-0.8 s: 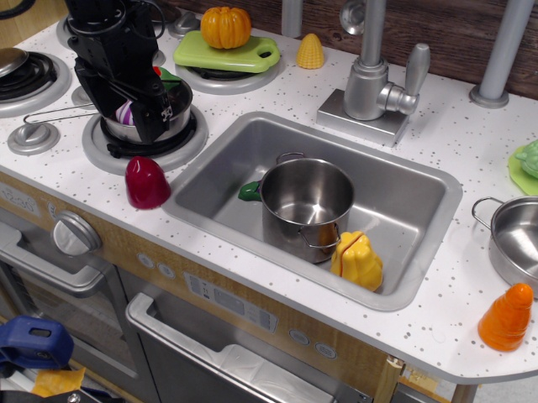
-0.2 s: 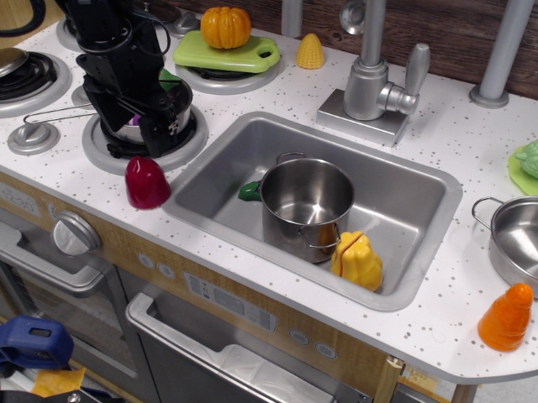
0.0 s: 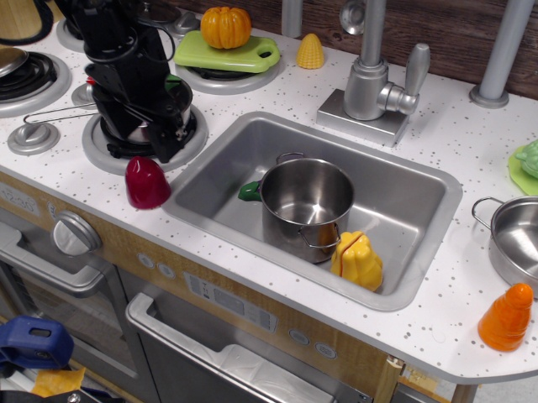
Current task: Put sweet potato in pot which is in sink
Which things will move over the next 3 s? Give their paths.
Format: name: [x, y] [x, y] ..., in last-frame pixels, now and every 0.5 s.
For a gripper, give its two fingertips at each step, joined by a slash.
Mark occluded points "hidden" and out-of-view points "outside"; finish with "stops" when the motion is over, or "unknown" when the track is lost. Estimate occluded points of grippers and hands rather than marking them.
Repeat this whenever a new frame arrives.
dark red toy sweet potato: [147, 183] [147, 183] [147, 184] [147, 186] [148, 179] [161, 162] [192, 146]
black robot gripper: [123, 139]/[164, 163] [123, 155]/[165, 178] [124, 172]/[166, 191] [124, 184]/[165, 200] [126, 178]/[164, 194] [139, 160]/[178, 177] [170, 144]/[208, 160]

